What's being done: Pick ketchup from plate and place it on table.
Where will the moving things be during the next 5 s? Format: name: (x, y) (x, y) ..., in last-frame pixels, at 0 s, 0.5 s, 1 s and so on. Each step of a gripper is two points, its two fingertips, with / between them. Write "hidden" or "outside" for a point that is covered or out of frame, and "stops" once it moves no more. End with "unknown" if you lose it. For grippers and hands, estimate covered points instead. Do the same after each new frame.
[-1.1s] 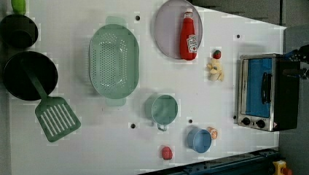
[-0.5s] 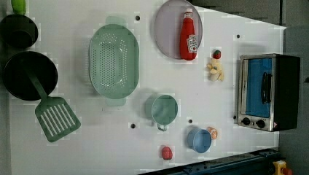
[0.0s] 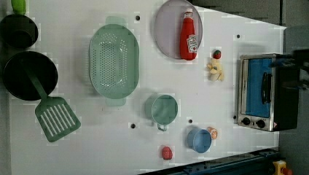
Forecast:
red ketchup bottle: (188, 37) (188, 37) (188, 37) (188, 37) (188, 36) (187, 35) (195, 29) (227, 24) (252, 39) (245, 68) (222, 83)
black robot gripper: (271, 65)/(282, 85) (226, 58)/(242, 69) (209, 46)/(225, 51) (194, 43)/(209, 48) (181, 43)/(194, 46) (178, 44)/(187, 46) (185, 39)/(193, 40) (214, 34)/(221, 35) (237, 49)/(244, 50) (232, 76)/(239, 78) (214, 87)/(224, 91)

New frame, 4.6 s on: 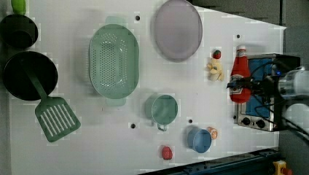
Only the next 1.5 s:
red ketchup bottle: (240, 78) (215, 86) (204, 89) (202, 89)
black robot gripper: (227, 85)/(235, 87) (209, 88)/(220, 93) (219, 81)/(232, 91) (253, 67)/(265, 83)

